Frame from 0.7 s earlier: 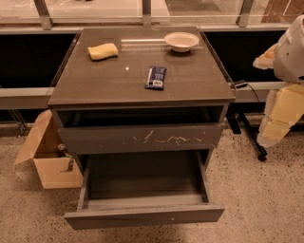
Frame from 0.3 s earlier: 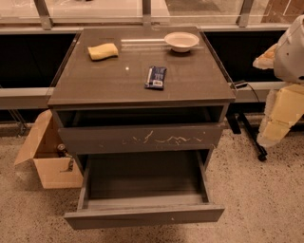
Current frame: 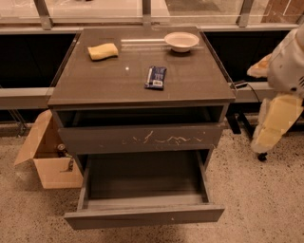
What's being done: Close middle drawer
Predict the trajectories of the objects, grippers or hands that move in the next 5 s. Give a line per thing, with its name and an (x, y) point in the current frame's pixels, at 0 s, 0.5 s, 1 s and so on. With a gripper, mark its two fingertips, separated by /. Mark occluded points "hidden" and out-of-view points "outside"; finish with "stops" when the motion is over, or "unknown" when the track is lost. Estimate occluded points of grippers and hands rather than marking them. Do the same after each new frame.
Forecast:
gray wooden drawer: (144, 190) (144, 190) (144, 190) (144, 190) (144, 190) (144, 190) (144, 190) (144, 188) (143, 184) (143, 177) (143, 174)
robot gripper: (248, 73)/(255, 149) (223, 107)/(228, 172) (205, 136)/(209, 187) (192, 166)/(196, 195) (180, 198)/(183, 208) (171, 221)/(174, 224) (169, 227)/(172, 231) (170, 227)/(173, 233) (173, 218)/(176, 232) (178, 203)/(182, 230) (182, 199)/(186, 211)

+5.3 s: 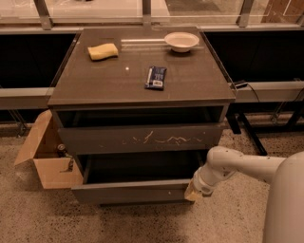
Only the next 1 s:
gray wooden drawer: (143, 172) (143, 167) (143, 162)
robot gripper: (185, 196)/(188, 198) (188, 188)/(190, 191) (193, 177)/(195, 179)

